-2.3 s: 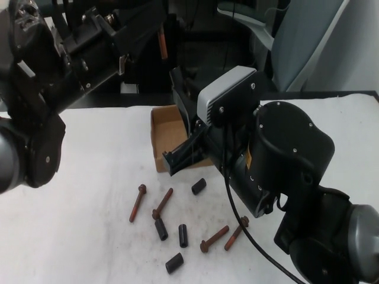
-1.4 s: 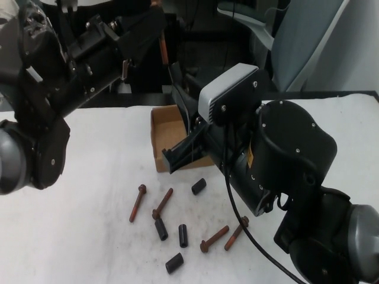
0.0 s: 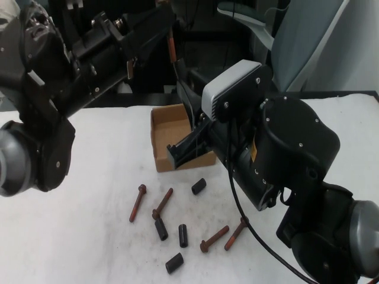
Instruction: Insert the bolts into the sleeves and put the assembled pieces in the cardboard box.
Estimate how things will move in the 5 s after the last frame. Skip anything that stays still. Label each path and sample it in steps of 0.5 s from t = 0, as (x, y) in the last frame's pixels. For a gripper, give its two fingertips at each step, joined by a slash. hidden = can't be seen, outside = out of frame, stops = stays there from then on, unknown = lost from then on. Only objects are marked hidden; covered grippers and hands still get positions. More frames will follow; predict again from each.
rusty bolt: (168, 31) (169, 33) (170, 34) (181, 43) (192, 52) (199, 62) (189, 94) (194, 115) (197, 128) (191, 128) (187, 125)
black sleeve: (180, 70) (179, 70) (177, 69) (184, 62) (192, 56) (196, 57) (186, 90) (192, 112) (196, 125) (189, 125) (186, 123)
left gripper: (172, 16)/(165, 12) (173, 18)/(166, 15) (174, 21)/(166, 17) (166, 29)/(158, 22) (158, 38)/(149, 28) (151, 53)/(142, 43) (154, 90)/(147, 82) (155, 107)/(150, 100) (156, 110)/(151, 103) (157, 112)/(151, 104) (155, 118)/(149, 111)
right gripper: (178, 83)/(187, 75) (177, 82)/(185, 74) (176, 82)/(184, 73) (183, 75)/(191, 66) (190, 69)/(199, 60) (196, 69)/(204, 61) (187, 98)/(193, 91) (192, 118)/(198, 111) (196, 131)/(201, 124) (190, 131)/(195, 124) (192, 128)/(197, 121)

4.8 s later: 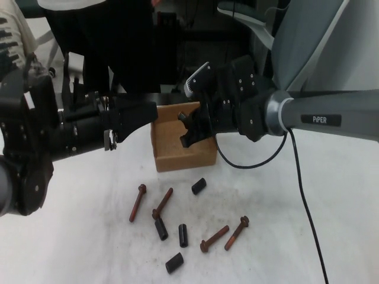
rusty bolt: (187, 122) (188, 130) (189, 137) (189, 143) stops
black sleeve: (185, 120) (186, 128) (187, 136) (188, 142) stops
left gripper: (157, 113)/(152, 105) (152, 127)/(146, 119) (147, 140)/(141, 133) (143, 158)/(134, 150) (142, 189)/(122, 184) (145, 200)/(121, 197) (151, 199)/(128, 197) (153, 194)/(131, 194) (155, 185)/(136, 186) (151, 191)/(135, 188) (148, 196)/(134, 190)
right gripper: (185, 125)/(191, 118) (202, 133)/(204, 126) (218, 141)/(218, 133) (236, 158)/(232, 150) (256, 216)/(251, 207) (263, 228)/(257, 219) (261, 211)/(255, 201) (261, 209)/(256, 199) (261, 209)/(256, 199) (260, 208)/(255, 197) (260, 206)/(254, 196)

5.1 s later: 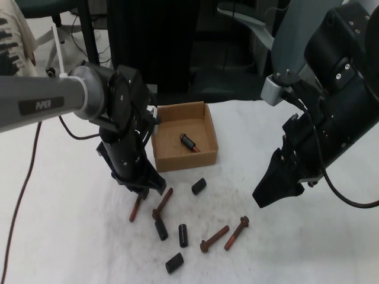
rusty bolt: (138, 203) (138, 203) (138, 203) (141, 187) (143, 171) (131, 105) (128, 80) (129, 101) (127, 108) (125, 102) (123, 101)
left gripper: (147, 197)/(133, 191) (145, 206)/(133, 201) (146, 204)/(134, 198) (148, 186)/(138, 181) (150, 169)/(141, 164) (137, 100)/(129, 95) (134, 74)/(127, 67) (135, 95)/(128, 88) (134, 102)/(127, 95) (132, 95)/(125, 88) (130, 95)/(123, 87)
right gripper: (259, 206)/(254, 196) (259, 206)/(254, 196) (259, 205)/(253, 195) (258, 199)/(252, 189) (256, 193)/(251, 183) (243, 204)/(238, 195) (223, 221)/(218, 213) (190, 202)/(187, 191) (194, 196)/(188, 183) (218, 206)/(209, 190) (218, 213)/(209, 197)

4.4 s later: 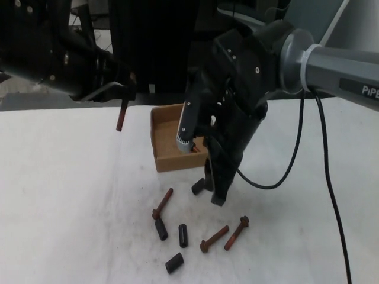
rusty bolt: (126, 102) (123, 101) (121, 100) (120, 99) (120, 103) (120, 109) (121, 113) (121, 113) (121, 113) (120, 113) (115, 113)
left gripper: (133, 95)/(126, 88) (131, 95)/(124, 88) (129, 94)/(122, 87) (127, 94)/(121, 86) (127, 97)/(121, 90) (128, 104)/(122, 97) (129, 108)/(122, 100) (129, 108)/(122, 100) (128, 108)/(122, 100) (128, 108)/(121, 100) (123, 108)/(116, 100)
right gripper: (218, 204)/(208, 188) (218, 212)/(209, 196) (218, 219)/(210, 203) (217, 223)/(209, 207) (214, 217)/(206, 199) (209, 221)/(201, 209) (196, 225)/(187, 217) (179, 225)/(169, 216) (166, 225)/(155, 215) (166, 223)/(158, 215) (159, 223)/(166, 213)

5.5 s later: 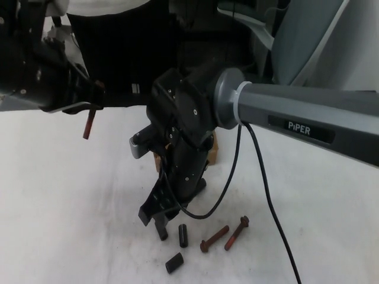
rusty bolt: (93, 110) (90, 111) (89, 111) (88, 111) (84, 112) (83, 115) (84, 102) (90, 67) (96, 32) (116, 38) (121, 33)
black sleeve: (161, 230) (161, 230) (161, 230) (161, 230) (161, 230) (161, 230) (163, 202) (167, 134) (172, 66) (176, 61) (172, 50)
left gripper: (101, 105)/(94, 98) (97, 105)/(91, 98) (97, 105)/(90, 98) (96, 106)/(89, 98) (92, 107)/(86, 100) (91, 110)/(85, 103) (92, 96)/(86, 89) (97, 58)/(90, 52) (101, 19)/(94, 15) (119, 27)/(111, 21) (124, 21)/(116, 16)
right gripper: (161, 230)/(167, 218) (162, 236)/(166, 224) (159, 232)/(167, 223) (158, 233)/(166, 222) (160, 242)/(166, 230) (161, 243)/(166, 231) (164, 218)/(168, 205) (170, 152)/(174, 140) (175, 86)/(179, 74) (180, 81)/(183, 68) (174, 68)/(179, 55)

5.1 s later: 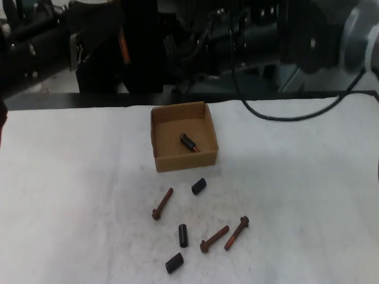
rusty bolt: (121, 31) (121, 32) (129, 39) (135, 33) (141, 26) (150, 30) (153, 31) (152, 31) (156, 30) (158, 32) (159, 41)
black sleeve: (171, 47) (181, 77) (160, 93) (156, 91) (158, 84) (159, 80) (163, 74) (164, 74) (163, 73) (165, 72) (166, 78)
left gripper: (124, 19)/(117, 14) (125, 20)/(117, 14) (133, 29)/(125, 24) (137, 21)/(130, 15) (142, 11)/(135, 6) (152, 15)/(144, 10) (156, 16)/(148, 11) (154, 17)/(146, 12) (157, 15)/(150, 10) (161, 19)/(153, 14) (162, 31)/(155, 25)
right gripper: (172, 64)/(178, 52) (176, 93)/(186, 83) (157, 109)/(166, 97) (154, 107)/(163, 95) (155, 102)/(164, 89) (156, 97)/(166, 84) (160, 91)/(170, 78) (160, 91)/(170, 78) (160, 91)/(170, 78) (161, 90)/(171, 77) (163, 96)/(173, 83)

